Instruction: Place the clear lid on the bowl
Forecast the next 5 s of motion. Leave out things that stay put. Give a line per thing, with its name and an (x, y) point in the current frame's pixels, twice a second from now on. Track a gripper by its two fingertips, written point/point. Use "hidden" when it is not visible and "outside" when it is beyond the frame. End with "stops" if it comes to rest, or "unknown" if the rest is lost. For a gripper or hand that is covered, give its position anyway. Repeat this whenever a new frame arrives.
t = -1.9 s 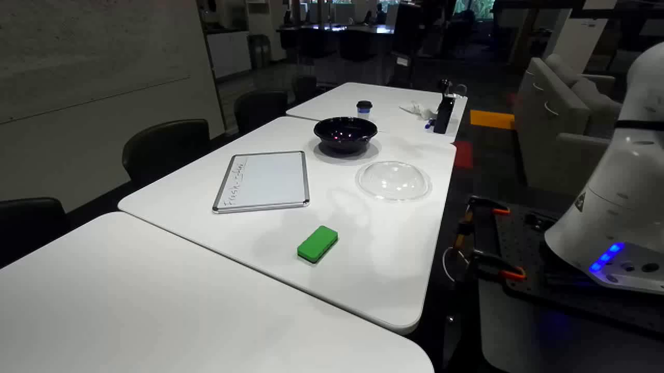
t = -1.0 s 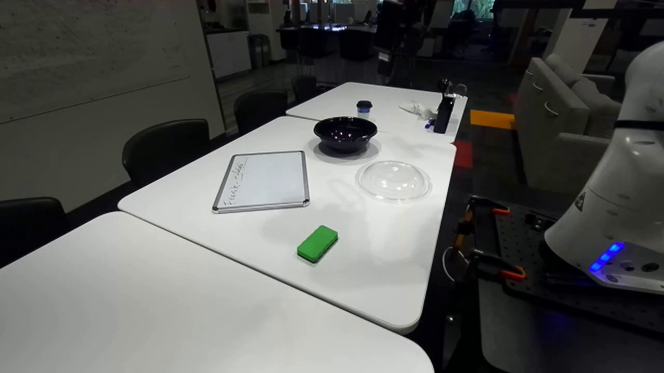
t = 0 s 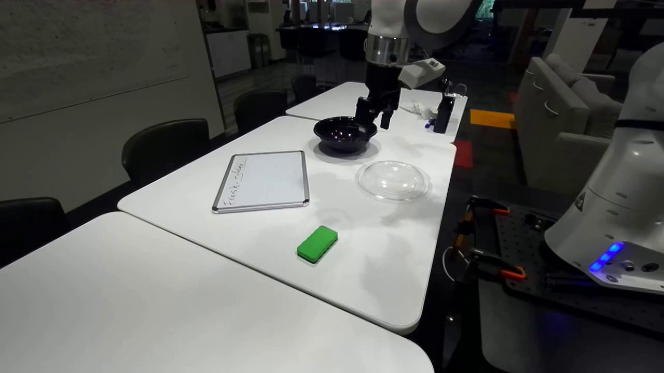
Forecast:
clear plastic lid: (393, 180) (393, 180) (393, 180) (393, 180) (393, 180) (393, 181) (390, 184) (383, 181) (382, 172) (381, 154) (388, 131)
gripper: (382, 128)/(364, 139) (396, 151)/(379, 165) (395, 151)/(377, 164) (382, 162)/(366, 175) (378, 180)/(365, 194) (377, 189)/(364, 203) (370, 195)/(363, 203) (366, 195)/(364, 197) (364, 174)/(362, 175) (366, 153)/(364, 155) (367, 137)/(365, 138)

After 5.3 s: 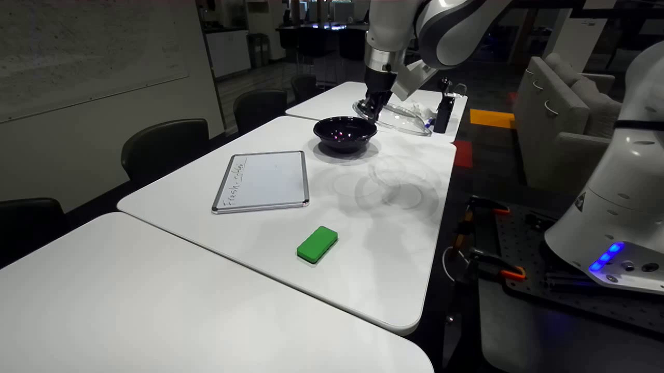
clear plastic lid: (392, 116) (381, 97) (363, 101) (356, 106) (354, 111) (352, 115) (350, 120) (346, 126) stops
gripper: (372, 121)/(370, 122) (367, 103)/(365, 105) (351, 113)/(351, 115) (344, 121)/(344, 123) (345, 125)/(344, 127) (342, 128)/(341, 130) (341, 131)/(340, 133) (336, 134)/(336, 136) (337, 135)/(336, 137) (337, 132)/(335, 140) (333, 122)/(327, 140)

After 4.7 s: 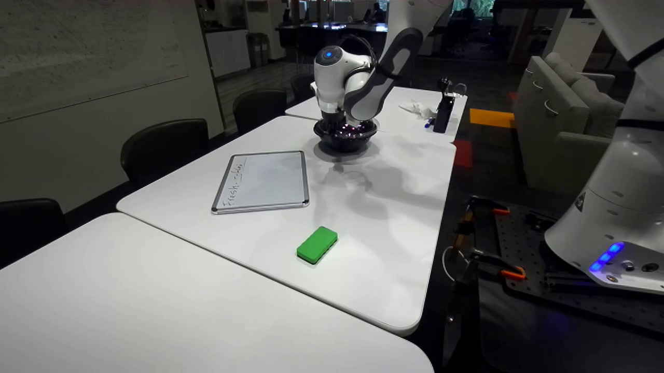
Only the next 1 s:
gripper: (336, 128)/(331, 142) (334, 117)/(326, 134) (343, 94)/(331, 108)

